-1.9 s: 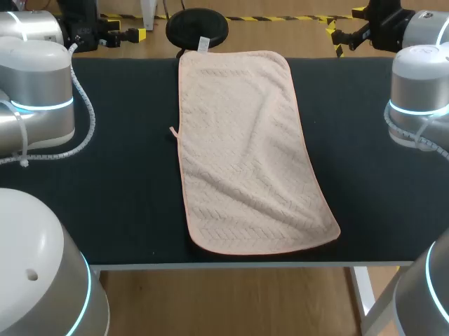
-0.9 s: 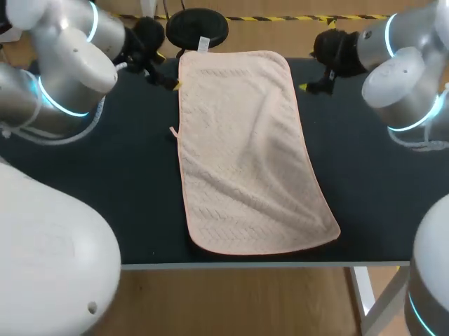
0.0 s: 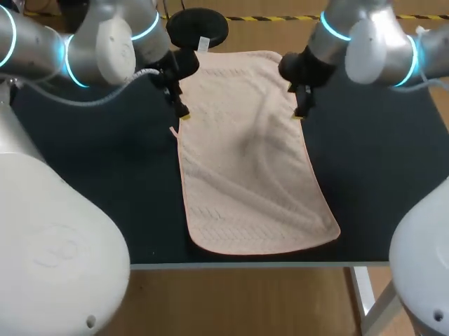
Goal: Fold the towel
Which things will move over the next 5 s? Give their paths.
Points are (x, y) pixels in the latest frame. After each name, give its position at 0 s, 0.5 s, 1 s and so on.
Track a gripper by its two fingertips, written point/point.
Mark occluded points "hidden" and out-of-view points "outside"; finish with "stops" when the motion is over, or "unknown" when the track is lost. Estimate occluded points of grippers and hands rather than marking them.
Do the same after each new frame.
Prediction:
pink towel: (247, 155) (247, 155) (247, 155) (247, 155) (247, 155) (247, 155) (247, 148) (243, 122) (234, 67) (233, 41) (236, 45)
robot's left gripper: (182, 96)/(189, 117) (185, 110)/(190, 132) (188, 115)/(191, 137) (190, 117)/(192, 138) (193, 118)/(195, 135) (193, 127)/(193, 129) (192, 117)/(192, 118) (188, 65)/(188, 65) outside outside outside
robot's right gripper: (293, 120)/(289, 96) (288, 129)/(286, 106) (287, 131)/(285, 109) (288, 134)/(286, 113) (288, 135)/(286, 117) (288, 128)/(287, 124) (289, 116)/(288, 115) (290, 69)/(290, 68) outside outside outside

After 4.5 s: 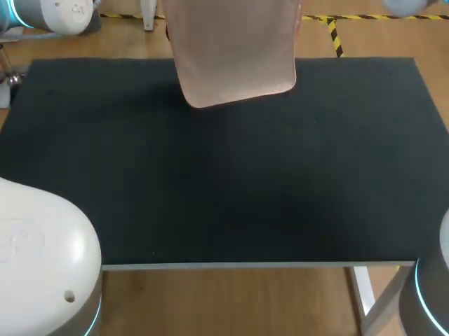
pink towel: (233, 41) (236, 45) (240, 65) (243, 87) (244, 113) (246, 132) (247, 135) stops
robot's left gripper: outside outside (175, 30)/(175, 30) (179, 50)/(180, 51) (179, 85)/(179, 86) (186, 108)/(186, 108) (193, 109)/(193, 109) (191, 101)/(193, 107) (170, 95)/(173, 112) (164, 101)/(162, 123) (165, 101)/(163, 122)
robot's right gripper: outside outside (305, 22)/(305, 21) (313, 33)/(313, 32) (305, 77)/(305, 77) (303, 99)/(303, 99) (294, 103)/(294, 103) (295, 101)/(297, 89) (297, 103)/(302, 76) (295, 104)/(298, 77) (294, 103)/(298, 76)

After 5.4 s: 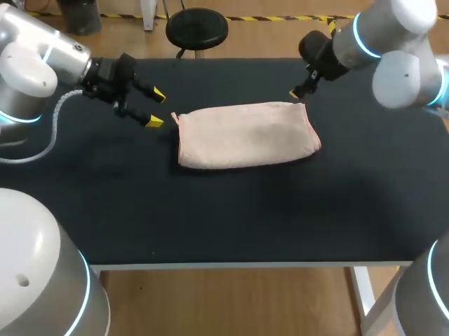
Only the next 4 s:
pink towel: (247, 135) (247, 135) (247, 135) (247, 135) (247, 135) (247, 135) (247, 135) (243, 134) (228, 134)
robot's right gripper: (291, 96)/(305, 74) (306, 93)/(326, 83) (305, 107)/(323, 110) (301, 123)/(318, 131) (296, 127)/(313, 136) (289, 128)/(305, 138) (281, 129)/(294, 138) (281, 131)/(282, 132) (246, 121)/(247, 122)

